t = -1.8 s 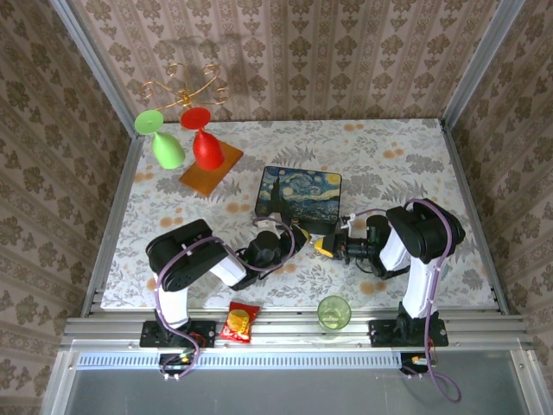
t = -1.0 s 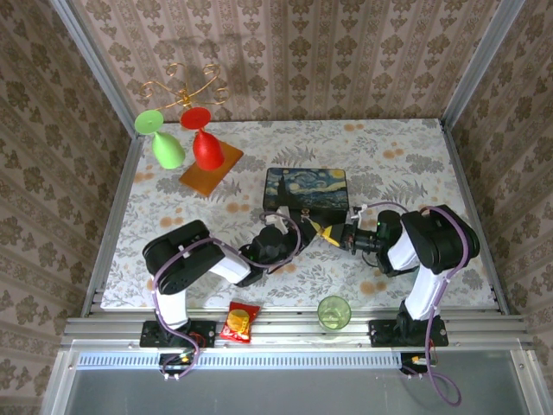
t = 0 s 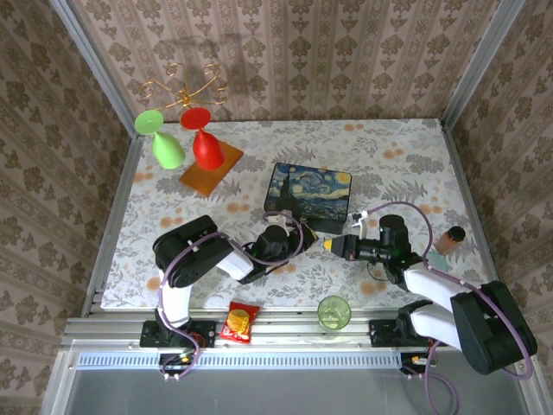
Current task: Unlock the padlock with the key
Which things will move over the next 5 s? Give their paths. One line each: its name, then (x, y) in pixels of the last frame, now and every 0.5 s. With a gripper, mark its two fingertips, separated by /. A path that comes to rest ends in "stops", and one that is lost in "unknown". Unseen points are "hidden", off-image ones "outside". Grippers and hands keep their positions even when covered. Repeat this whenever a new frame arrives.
small silver key: (324, 243) (318, 243) (312, 243) (310, 243) (308, 228) (309, 223) (311, 220) (314, 224) (318, 228) (321, 232) (326, 239)
robot's left gripper: (312, 235)/(314, 233) (303, 227)/(309, 225) (313, 229)/(316, 230) (316, 229)/(316, 229) (315, 208)/(315, 208) (313, 200)/(313, 200) (311, 199)/(311, 199) (311, 199)/(311, 199) (306, 200)/(311, 200) (286, 204)/(303, 204) (288, 239)/(305, 241)
robot's right gripper: (325, 244)/(325, 244) (319, 247)/(319, 247) (312, 241)/(312, 241) (311, 243)/(313, 242) (310, 227)/(313, 224) (314, 221)/(314, 218) (312, 218)/(312, 217) (311, 216)/(311, 215) (314, 218)/(314, 218) (324, 237)/(325, 237) (330, 249)/(330, 249)

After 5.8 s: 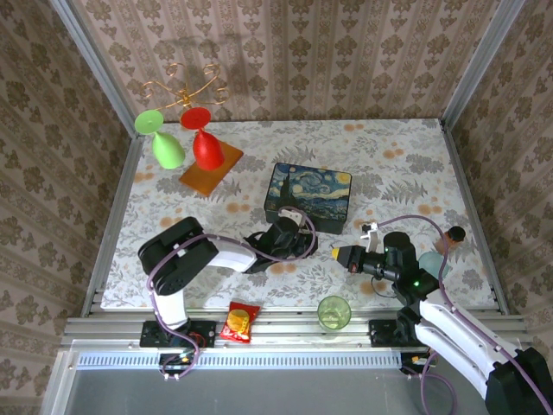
small brass padlock: (304, 234) (304, 234) (305, 234) (306, 235) (309, 237) (311, 235) (308, 231) (305, 227) (303, 223) stops
small silver key: (333, 249) (334, 252) (335, 252) (335, 253) (333, 253) (331, 248) (325, 243) (318, 238) (314, 234) stops
robot's left gripper: (304, 238)/(315, 240) (307, 234)/(315, 234) (306, 237)/(313, 236) (308, 239)/(312, 239) (312, 243)/(313, 243) (313, 239)/(313, 239) (308, 233)/(308, 233) (307, 230)/(307, 230) (306, 227)/(306, 227) (305, 225)/(305, 225) (305, 222)/(305, 222)
robot's right gripper: (333, 251)/(334, 251) (335, 253)/(335, 253) (336, 254)/(336, 254) (336, 254)/(337, 254) (334, 255)/(334, 255) (331, 250)/(331, 250) (326, 248)/(326, 248) (317, 241)/(318, 241) (315, 236)/(315, 236) stops

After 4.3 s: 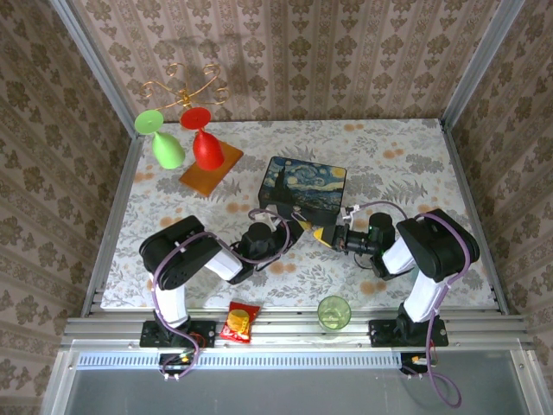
small brass padlock: (302, 221) (303, 220) (305, 220) (306, 220) (306, 220) (307, 219) (307, 219) (308, 219) (308, 217) (312, 215) (317, 216)
small silver key: (314, 232) (314, 231) (315, 230) (318, 229) (320, 228) (321, 228) (321, 228) (321, 229) (319, 226) (324, 222) (328, 222)
robot's left gripper: (305, 225)/(305, 225) (305, 224)/(305, 223) (307, 223)/(307, 223) (308, 222)/(308, 222) (309, 223)/(310, 223) (310, 224)/(311, 224) (310, 223)/(310, 223) (311, 223)/(312, 222) (312, 221)/(312, 221) (316, 219)/(316, 219) (323, 221)/(323, 221)
robot's right gripper: (315, 234)/(315, 234) (316, 234)/(317, 234) (317, 233)/(317, 233) (318, 232)/(318, 233) (319, 231)/(319, 231) (322, 229)/(322, 230) (322, 234)/(323, 234) (322, 232)/(322, 232) (321, 229)/(321, 229) (326, 225)/(326, 225) (331, 221)/(331, 222)

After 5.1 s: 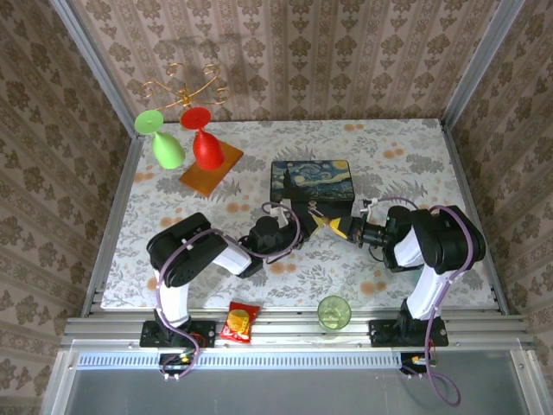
Starry Night tin box: (312, 188) (308, 187) (308, 187) (308, 187) (308, 187) (306, 187) (303, 183) (301, 178) (300, 176) (301, 179) (302, 184)
small brass padlock: (318, 217) (313, 218) (313, 219) (314, 220) (313, 221) (311, 221) (309, 217) (307, 213) stops
small silver key: (328, 222) (330, 231) (330, 235) (330, 239) (333, 242) (330, 240) (321, 235) (316, 232) (315, 226) stops
robot's left gripper: (321, 221)/(321, 221) (318, 216)/(319, 215) (310, 226)/(315, 223) (310, 224)/(323, 221) (317, 219)/(324, 219) (314, 224)/(317, 224) (313, 217)/(315, 216) (312, 214)/(313, 213) stops
robot's right gripper: (331, 223)/(331, 223) (330, 232)/(330, 232) (329, 239)/(329, 239) (330, 241)/(331, 241) (334, 244)/(334, 244) (329, 245)/(330, 245) (323, 235)/(323, 235) (316, 233)/(316, 233) (317, 227)/(317, 227) stops

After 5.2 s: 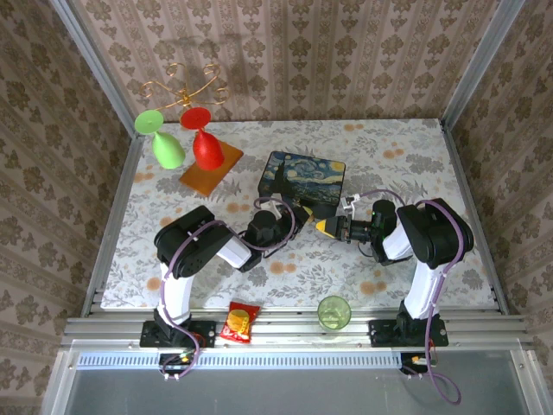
Starry Night tin box: (302, 184) (298, 183) (300, 184) (302, 185) (302, 188) (308, 182) stops
small brass padlock: (304, 209) (303, 208) (305, 209) (306, 210) (306, 214) (314, 205) (319, 204) (317, 206) (311, 212) stops
small silver key: (316, 223) (314, 223) (316, 223) (319, 221) (319, 225) (329, 214) (329, 212) (326, 215) (320, 222) (316, 227) (316, 226)
robot's left gripper: (311, 213)/(312, 212) (310, 212)/(311, 211) (311, 212)/(312, 211) (311, 213)/(312, 212) (311, 218)/(312, 216) (320, 207)/(320, 205) (323, 206)/(324, 205) (319, 204)/(320, 203) (317, 218)/(319, 214) (311, 225)/(315, 217) (307, 219)/(311, 215)
robot's right gripper: (316, 225)/(317, 225) (314, 226)/(314, 226) (318, 224)/(318, 224) (321, 222)/(321, 223) (321, 226)/(322, 226) (331, 214)/(331, 215) (333, 215)/(333, 215) (326, 210)/(326, 210) (316, 222)/(317, 222) (314, 229)/(314, 229) (314, 230)/(314, 230)

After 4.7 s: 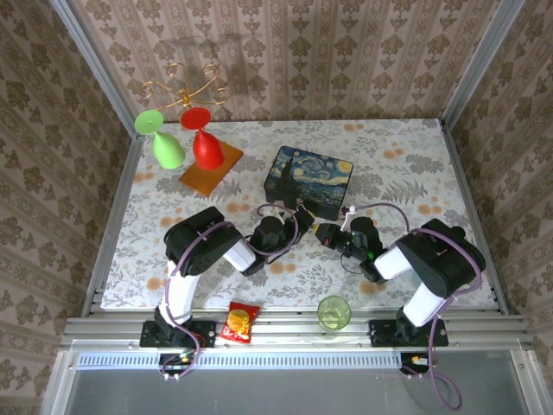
robot's left gripper: (308, 223)/(314, 215) (307, 217)/(310, 215) (308, 216)/(310, 215) (309, 215)/(310, 214) (309, 215)/(310, 214) (308, 214)/(309, 213) (308, 215)/(309, 214) (309, 215)/(311, 213) (310, 215)/(311, 213) (308, 213)/(310, 212) (301, 215)/(303, 214)
robot's right gripper: (315, 228)/(315, 228) (313, 234)/(314, 234) (323, 226)/(329, 227) (313, 231)/(324, 228) (315, 230)/(320, 227) (320, 227)/(321, 227) (319, 228)/(322, 228) (315, 223)/(325, 219) (315, 230)/(323, 225) (318, 222)/(318, 221) (318, 225)/(318, 225)

